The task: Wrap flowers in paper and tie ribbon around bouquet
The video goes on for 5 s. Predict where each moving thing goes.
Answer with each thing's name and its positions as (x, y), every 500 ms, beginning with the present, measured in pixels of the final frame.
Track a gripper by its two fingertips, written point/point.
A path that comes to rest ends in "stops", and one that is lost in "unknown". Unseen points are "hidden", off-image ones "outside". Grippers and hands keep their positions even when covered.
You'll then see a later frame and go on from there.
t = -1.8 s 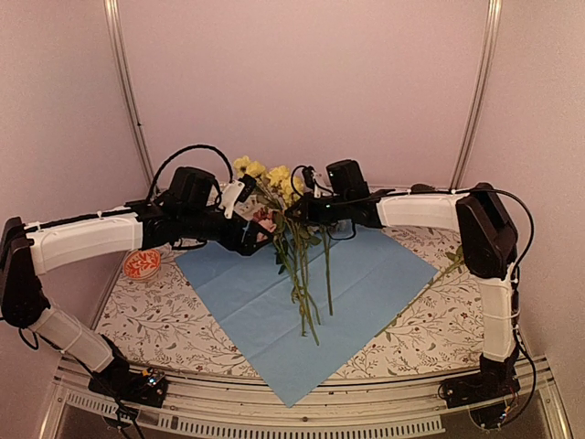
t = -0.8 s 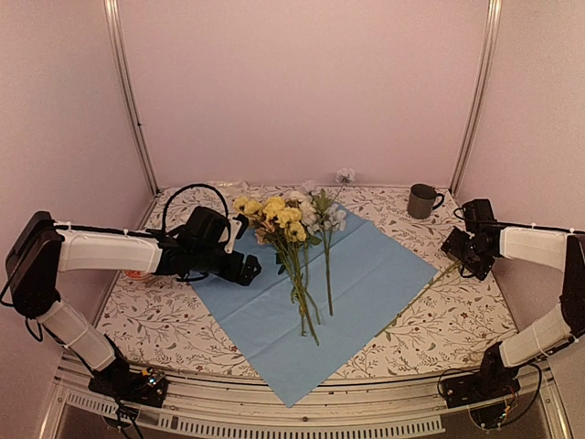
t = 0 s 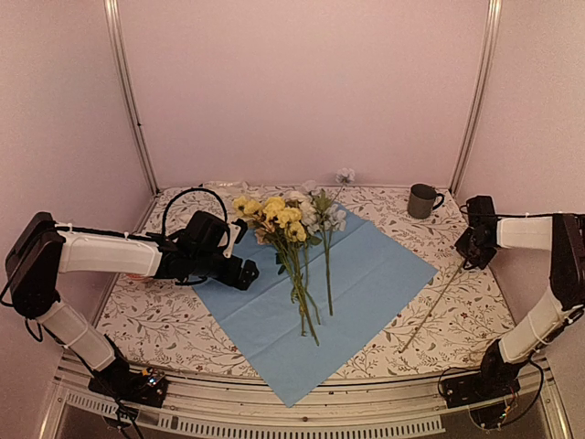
blue wrapping paper: (303, 287) (303, 287) (303, 287) (303, 287) (303, 287) (303, 287) (307, 285) (312, 283) stops
white flower with leafy stem: (456, 273) (406, 195) (317, 222) (306, 230) (303, 237) (304, 237) (309, 235) (314, 234) stops
pale blue flower stem: (331, 230) (331, 230) (331, 230) (331, 230) (331, 230) (332, 229) (336, 228) (341, 227) stops
pink flower stem: (279, 258) (279, 258) (279, 258) (279, 258) (279, 258) (279, 258) (284, 256) stops
cream flower stem: (303, 235) (303, 235) (303, 235) (303, 235) (305, 237) (306, 237) (311, 235) (315, 234) stops
robot's left gripper: (228, 263)/(258, 275) (225, 261)/(256, 273) (205, 241)/(238, 248) (204, 245)/(236, 252) (207, 245)/(240, 252) (207, 287)/(240, 295) (211, 301)/(243, 309) (219, 288)/(251, 300) (248, 302)/(274, 335) (214, 287)/(248, 302) (215, 288)/(249, 303)
robot's right gripper: (469, 252)/(472, 255) (403, 179)/(404, 179) (305, 201)/(306, 202) (294, 200)/(304, 206) (306, 182)/(327, 189) (376, 275)/(405, 273) (393, 279)/(421, 278) (401, 280)/(430, 281) (323, 299)/(346, 287) (269, 384)/(291, 356) (286, 376)/(299, 360)

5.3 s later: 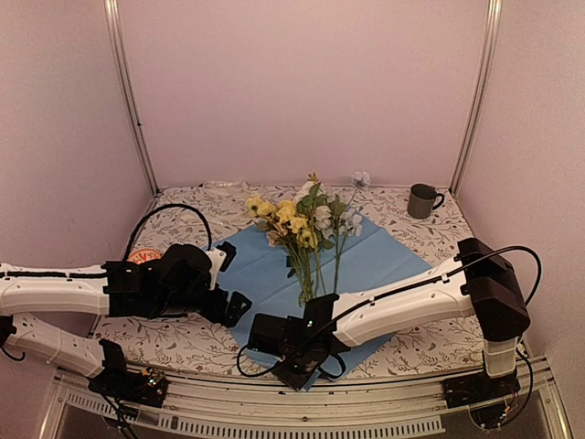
robot's left gripper: (218, 288)/(250, 305) (255, 328)/(267, 368) (264, 330)/(269, 371) (271, 336)/(273, 363) (278, 344)/(278, 344) (267, 324)/(267, 324) (262, 321)/(262, 321) (260, 320)/(260, 320) (267, 335)/(267, 335) (273, 324)/(273, 324) (273, 323)/(273, 323)
robot's right gripper: (289, 374)/(296, 365) (301, 366)/(304, 362) (301, 368)/(304, 364) (298, 364)/(300, 362) (300, 365)/(308, 355) (315, 342)/(326, 327) (323, 348)/(331, 339) (331, 340)/(331, 340) (342, 349)/(342, 349) (350, 331)/(353, 331) (351, 328)/(357, 327)

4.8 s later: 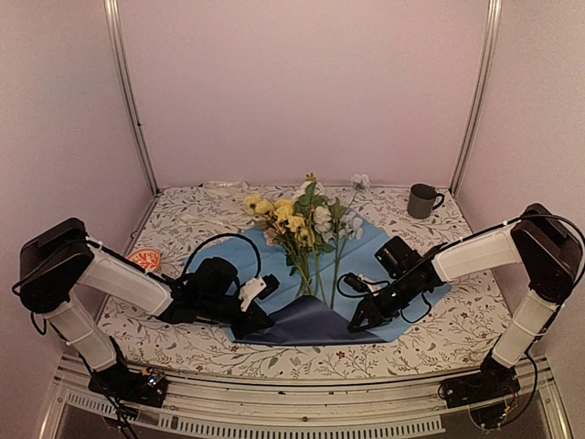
robot's left gripper: (272, 323)/(272, 324) (273, 324)/(273, 324) (271, 319)/(275, 322) (283, 305)/(290, 315) (285, 320)/(289, 329) (286, 318)/(290, 328) (286, 318)/(291, 328) (286, 312)/(293, 327) (285, 316)/(291, 328) (270, 326)/(277, 333) (247, 336)/(253, 337)
robot's right gripper: (351, 329)/(356, 328) (342, 316)/(349, 312) (348, 351)/(349, 351) (347, 351)/(348, 350) (342, 350)/(343, 350) (340, 309)/(354, 304) (338, 320)/(343, 317) (345, 327)/(346, 327) stops

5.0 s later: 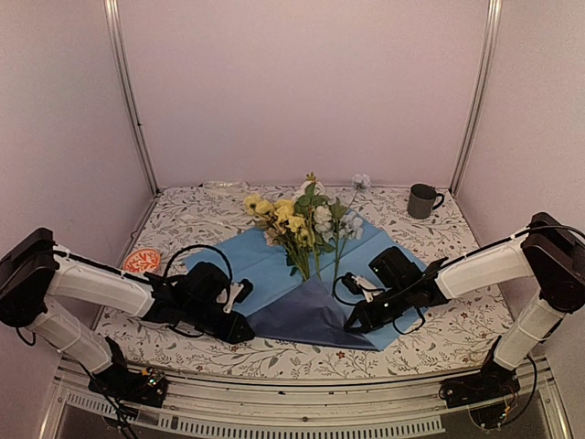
robot's left gripper: (245, 337)/(251, 338) (212, 330)/(214, 330) (274, 325)/(276, 327) (258, 333)/(260, 334) (258, 334)/(260, 335) (258, 333)/(260, 334) (256, 334)/(258, 335) (255, 334)/(257, 335) (254, 334)/(255, 335) stops
robot's right gripper: (347, 329)/(347, 329) (348, 330)/(349, 330) (347, 329)/(347, 329) (347, 328)/(350, 327) (303, 309)/(313, 305) (272, 328)/(272, 328) (289, 344)/(289, 344) (317, 345)/(317, 345) (350, 347)/(350, 347) (369, 350)/(369, 350) (377, 328)/(378, 328)

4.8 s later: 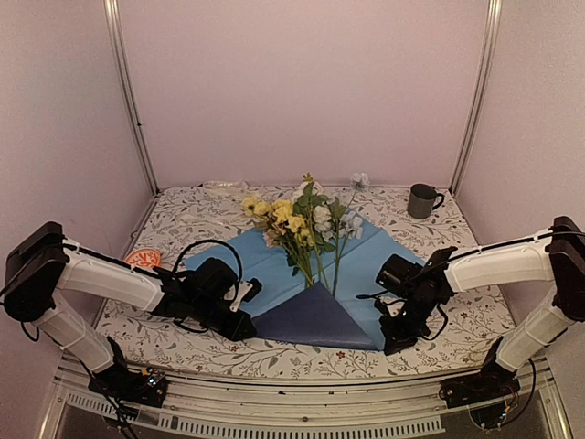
robot's left gripper: (251, 335)/(253, 336) (250, 334)/(252, 334) (248, 334)/(250, 335) (217, 331)/(220, 331) (229, 307)/(232, 308) (269, 326)/(272, 328) (270, 328)/(273, 330) (271, 327)/(274, 329) (284, 318)/(287, 320) (307, 328)/(311, 332) (301, 335)/(305, 339)
robot's right gripper: (387, 352)/(387, 352) (334, 328)/(335, 328) (352, 351)/(353, 351) (353, 351)/(353, 351) (356, 351)/(357, 351) (366, 347)/(368, 346) (369, 328)/(388, 330) (348, 314)/(348, 315) (354, 338)/(354, 338) (359, 338)/(360, 338) (358, 328)/(375, 334)

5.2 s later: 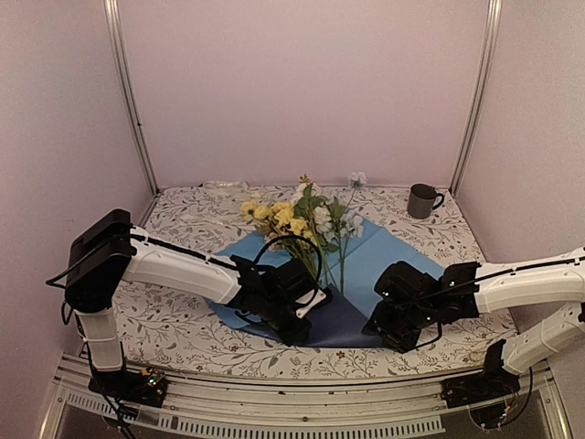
robot's left gripper: (302, 335)/(306, 339) (304, 336)/(307, 340) (304, 336)/(307, 340) (325, 311)/(330, 318) (332, 324)/(338, 332) (330, 324)/(335, 331) (330, 324)/(335, 331) (330, 324)/(336, 331) (333, 316)/(341, 325) (328, 308)/(336, 315) (325, 312)/(333, 318)
robot's right gripper: (363, 330)/(382, 343) (366, 341)/(379, 361) (366, 342)/(376, 359) (368, 344)/(372, 352) (374, 346)/(374, 346) (382, 341)/(390, 353) (385, 333)/(395, 353) (390, 333)/(393, 337) (391, 325)/(392, 325) (374, 303)/(374, 303) (385, 323)/(388, 324)

